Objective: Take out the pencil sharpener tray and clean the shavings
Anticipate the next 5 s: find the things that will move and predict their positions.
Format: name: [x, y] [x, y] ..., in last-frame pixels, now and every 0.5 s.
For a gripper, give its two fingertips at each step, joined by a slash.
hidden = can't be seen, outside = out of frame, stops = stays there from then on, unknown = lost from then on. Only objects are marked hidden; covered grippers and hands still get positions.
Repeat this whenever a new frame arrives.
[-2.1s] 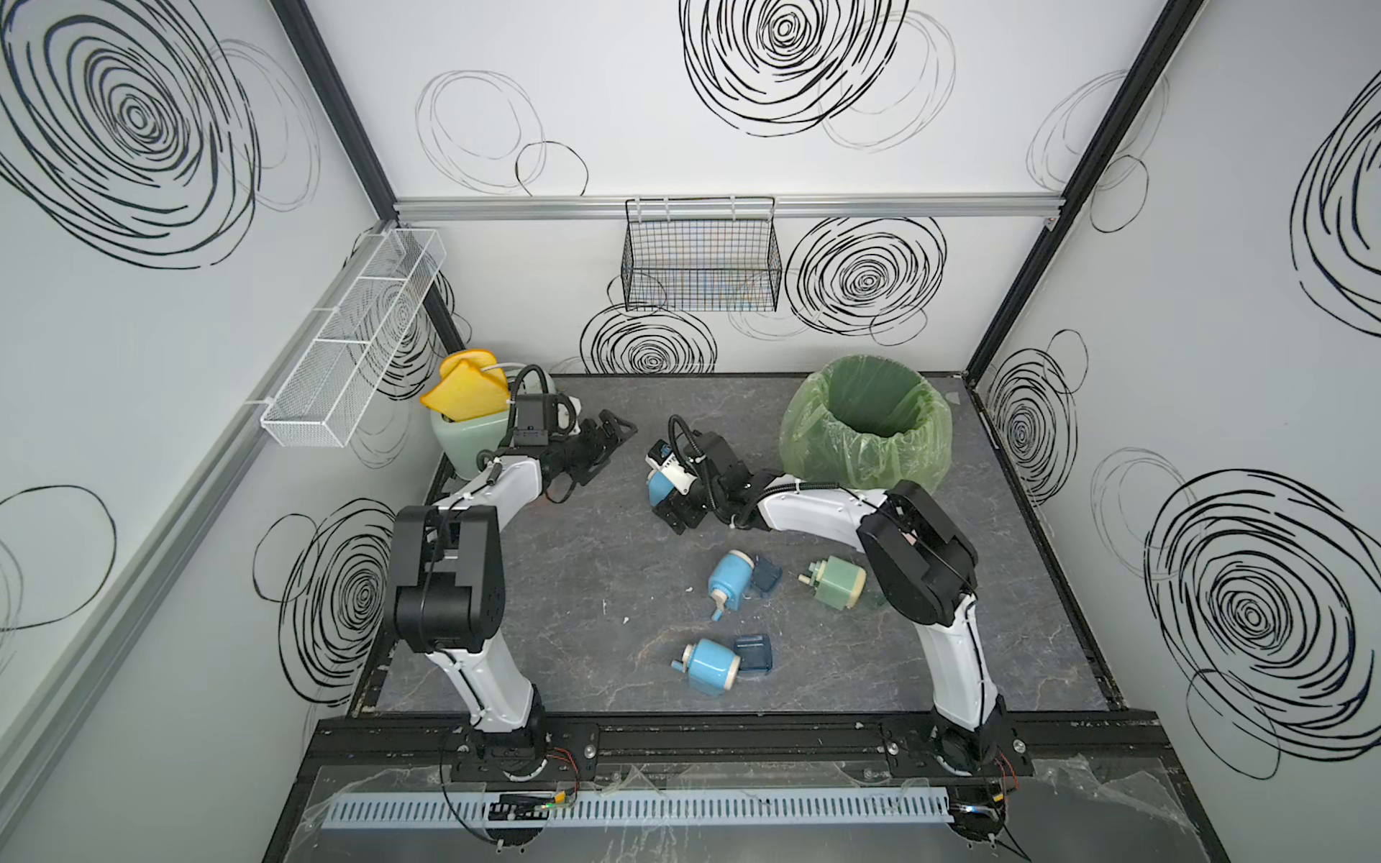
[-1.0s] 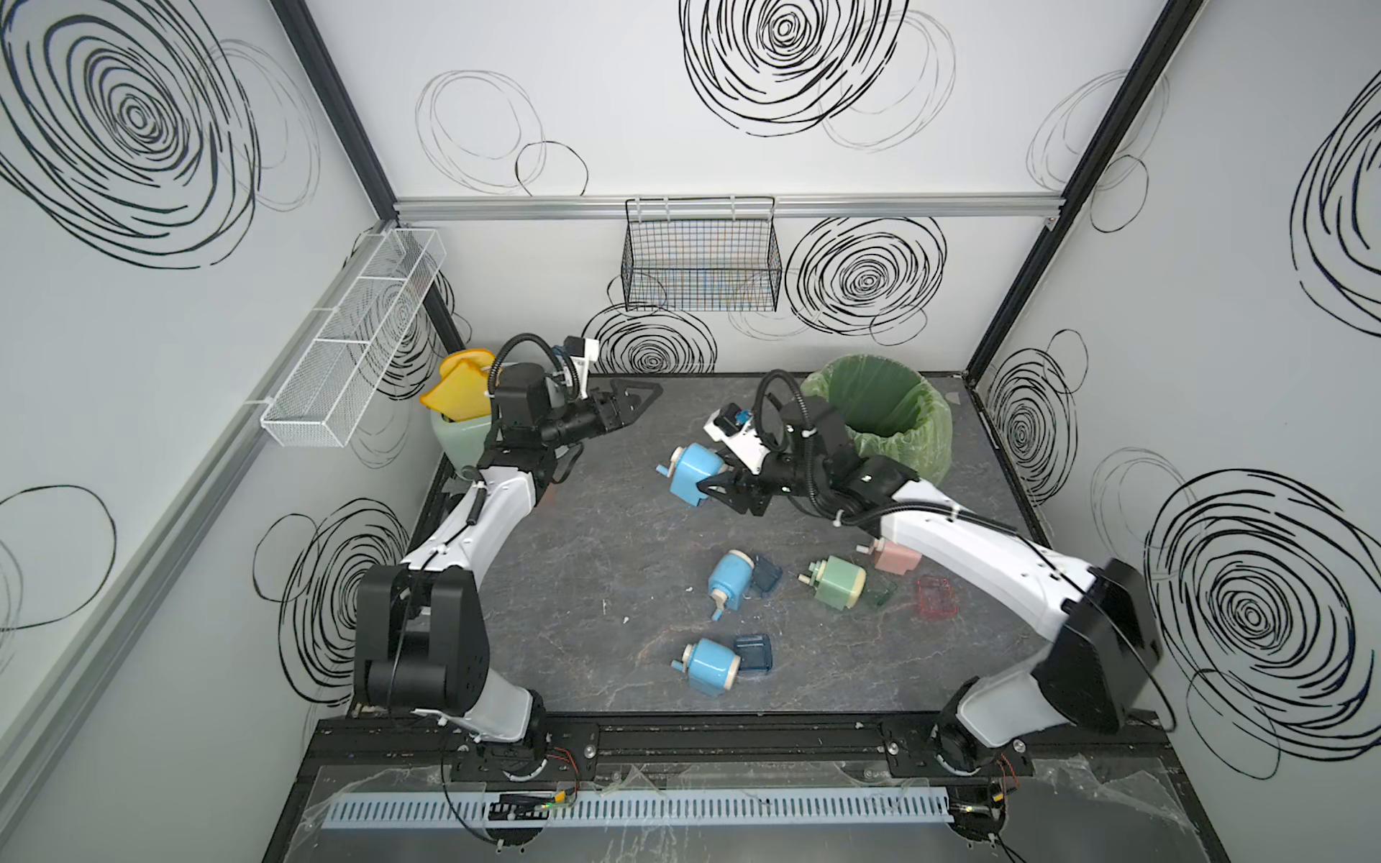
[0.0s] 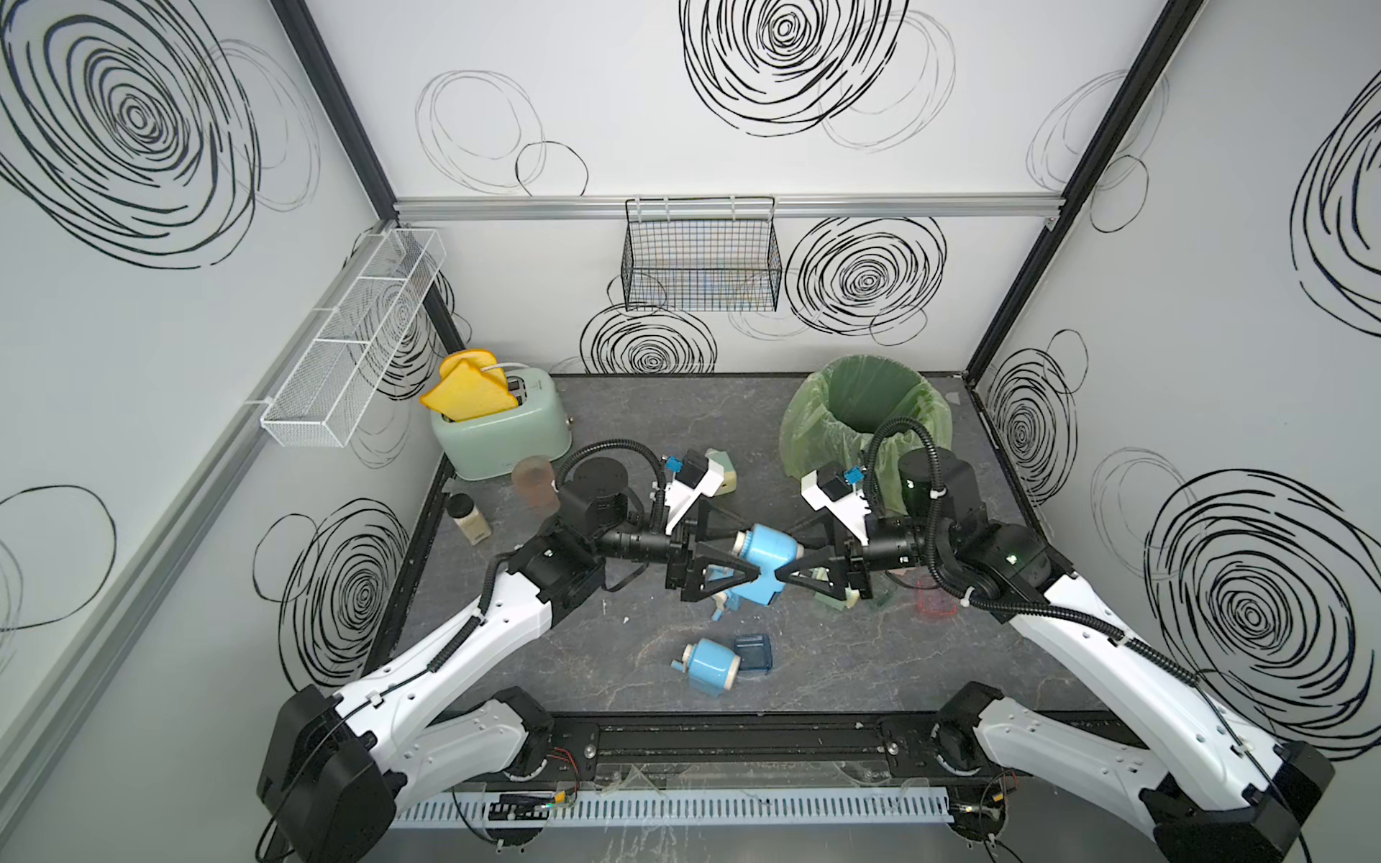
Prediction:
blue pencil sharpener: [764, 561] [762, 561] [746, 542] [735, 530] [734, 529] [733, 524] [722, 496] [710, 457] [703, 463] stops
translucent blue shavings tray: hidden hidden hidden hidden hidden [775, 531] [803, 492] [850, 427] [904, 403] hidden hidden
robot's left gripper: [754, 531]/[757, 574] [759, 549]/[758, 580] [731, 521]/[732, 550] [727, 518]/[727, 550] [727, 516]/[726, 549] [730, 519]/[729, 552] [724, 511]/[726, 543] [698, 458]/[715, 474] [686, 465]/[703, 475] stops
robot's right gripper: [777, 572]/[779, 542] [779, 572]/[778, 540] [773, 573]/[774, 527] [759, 567]/[754, 520] [744, 566]/[739, 535] [764, 560]/[758, 529] [801, 532]/[799, 505] [841, 440]/[864, 423] [900, 388]/[935, 374] [885, 403]/[912, 380] [897, 416]/[914, 386]

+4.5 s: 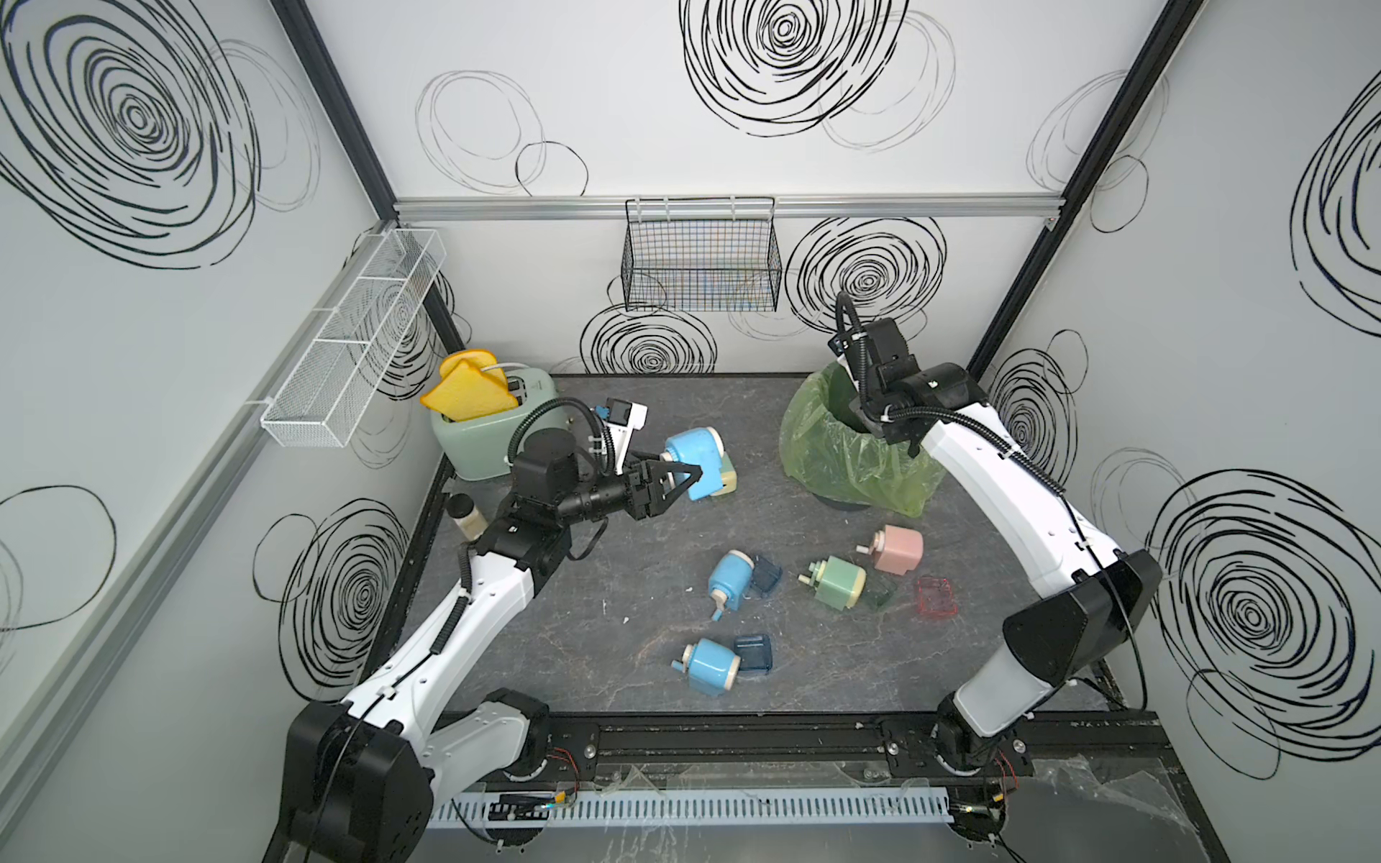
blue pencil sharpener: [695, 460] [693, 458] [693, 457] [693, 456] [691, 454] [688, 453] [687, 452] [685, 449] [685, 449] [698, 460] [667, 505]
translucent blue shavings tray: hidden hidden hidden hidden hidden hidden hidden hidden [916, 410] [868, 440] [797, 503]
robot's left gripper: [682, 463]/[698, 472] [679, 463]/[696, 471] [679, 461]/[696, 469] [680, 461]/[696, 469] [678, 458]/[693, 466] [678, 458]/[692, 465] [676, 457]/[691, 465] [675, 456]/[689, 464] [671, 453]/[685, 459] [695, 460]/[702, 476] [650, 502]/[673, 509]
robot's right gripper: [885, 403]/[912, 380] [897, 416]/[914, 386] [900, 419]/[909, 387] [899, 416]/[906, 385] [906, 418]/[913, 385] [895, 419]/[903, 387] [899, 417]/[910, 386] [886, 414]/[902, 384] [921, 401]/[956, 381] [869, 450]/[885, 426] [802, 536]/[801, 504]

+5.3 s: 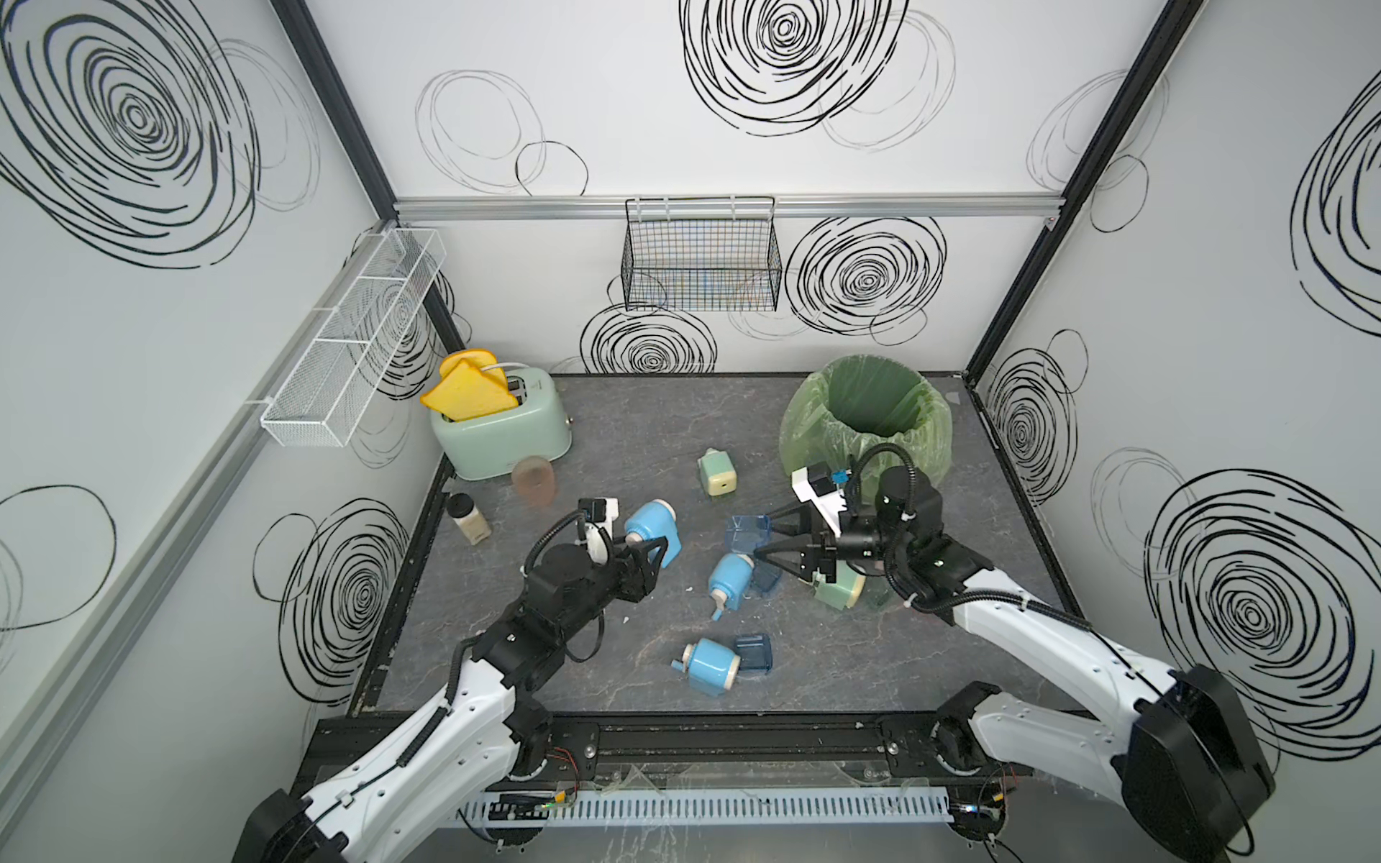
blue pencil sharpener: [652, 533] [633, 532] [619, 537] [630, 539] stops
translucent blue shavings tray: [749, 533] [703, 522] [673, 513] [667, 522] [673, 529] [678, 533] stops
robot's left gripper: [636, 539]/[664, 542] [614, 545]/[645, 543] [601, 553]/[632, 547] [616, 557]/[646, 551] [617, 574]/[657, 568] [617, 571]/[668, 565] [585, 531]/[635, 516] stops
robot's right gripper: [755, 553]/[757, 525] [693, 540]/[701, 518] [670, 523]/[683, 506] [658, 526]/[671, 508] [663, 532]/[676, 514] [665, 536]/[678, 517] [663, 552]/[685, 519] [679, 512]/[709, 473] [685, 464]/[726, 446] [688, 466]/[725, 456] [701, 477]/[742, 467]

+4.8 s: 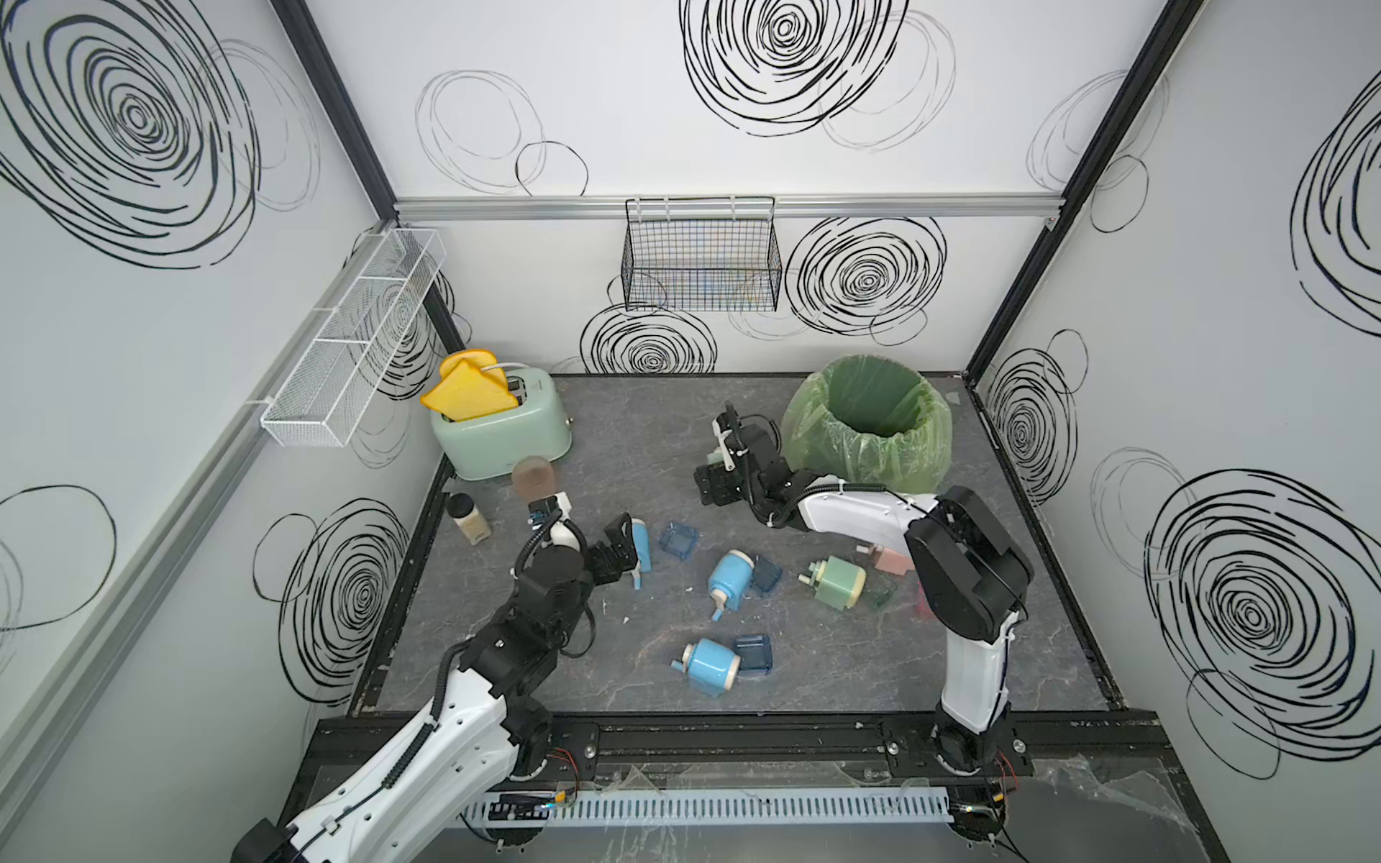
mint green pencil sharpener: [716, 472] [716, 472] [716, 471] [712, 465] [707, 459] [706, 458] [707, 459] [711, 455] [717, 470] [729, 529] [736, 543]
robot's left gripper: [579, 531]/[627, 517] [580, 532]/[628, 518] [581, 531]/[629, 518] [585, 530]/[632, 518] [586, 530]/[633, 518] [589, 529]/[636, 518] [592, 528]/[639, 517] [627, 510]/[673, 510] [684, 483]/[715, 517] [698, 496]/[718, 540] [716, 516]/[724, 566]
robot's right gripper: [698, 474]/[739, 463] [702, 484]/[741, 475] [707, 479]/[734, 474] [697, 487]/[741, 476] [681, 461]/[722, 451] [702, 488]/[739, 475] [705, 473]/[730, 463] [714, 487]/[736, 475] [725, 484]/[740, 464] [743, 556]/[749, 533] [750, 567]/[753, 541]

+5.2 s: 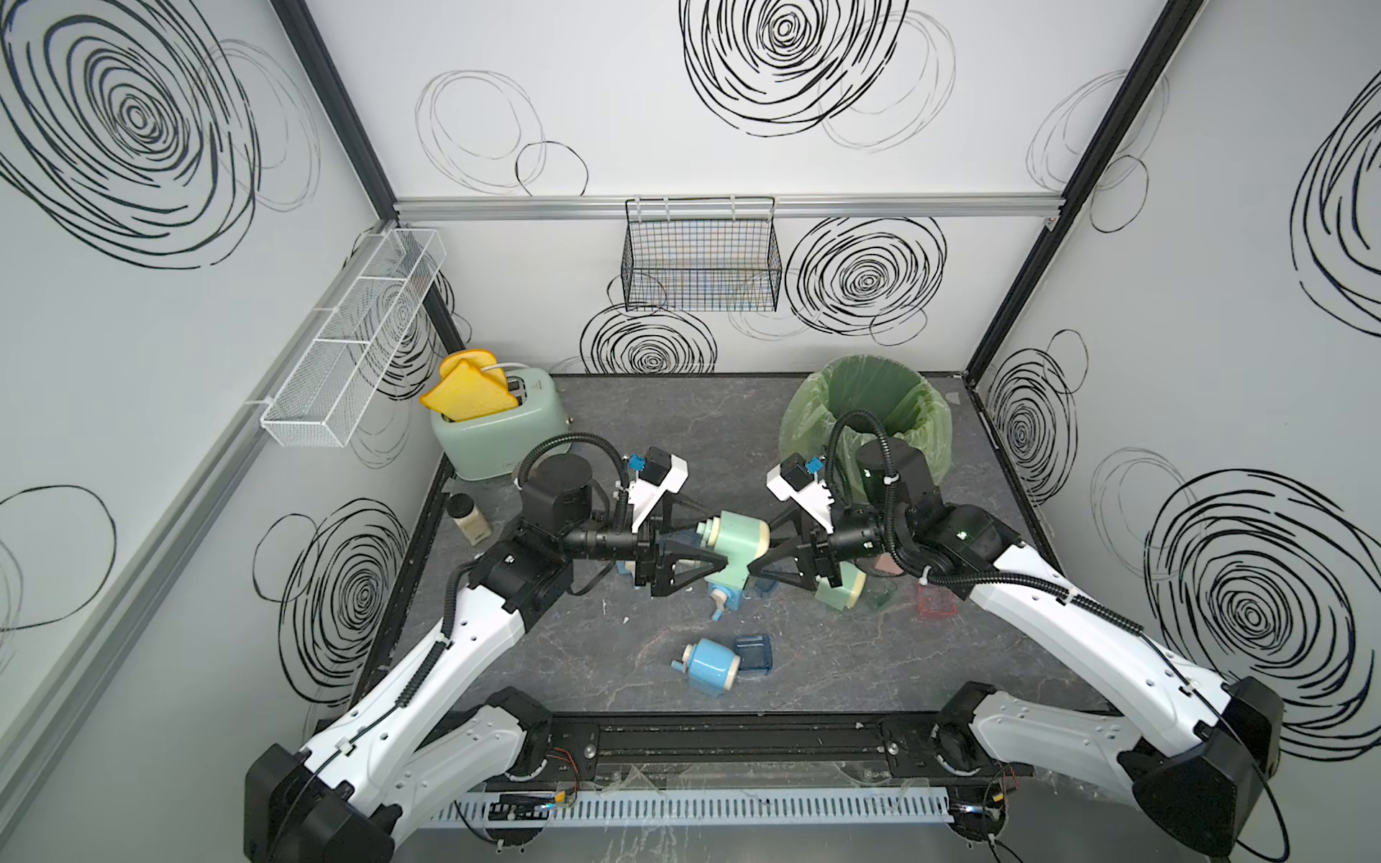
mint green pencil sharpener: [736, 546] [736, 548] [734, 546] [732, 544] [729, 538] [727, 532] [725, 526] [723, 518] [710, 479] [683, 465] [675, 468]
translucent yellowish shavings tray: hidden hidden hidden hidden hidden hidden hidden [757, 542] [781, 520] [844, 426] hidden
robot's left gripper: [719, 520]/[725, 565] [720, 521]/[726, 559] [722, 527]/[727, 562] [721, 530]/[721, 559] [720, 527]/[719, 555] [716, 516]/[717, 543] [716, 511]/[717, 539] [712, 505]/[716, 530] [693, 468]/[707, 487] [657, 452]/[678, 461] [655, 465]/[675, 472]
robot's right gripper: [750, 570]/[752, 543] [749, 572]/[751, 545] [747, 570]/[749, 540] [748, 567]/[749, 536] [757, 572]/[753, 533] [748, 575]/[740, 534] [742, 559]/[738, 531] [766, 549]/[763, 523] [793, 535]/[794, 514] [836, 417]/[863, 404] [879, 410]/[906, 389]

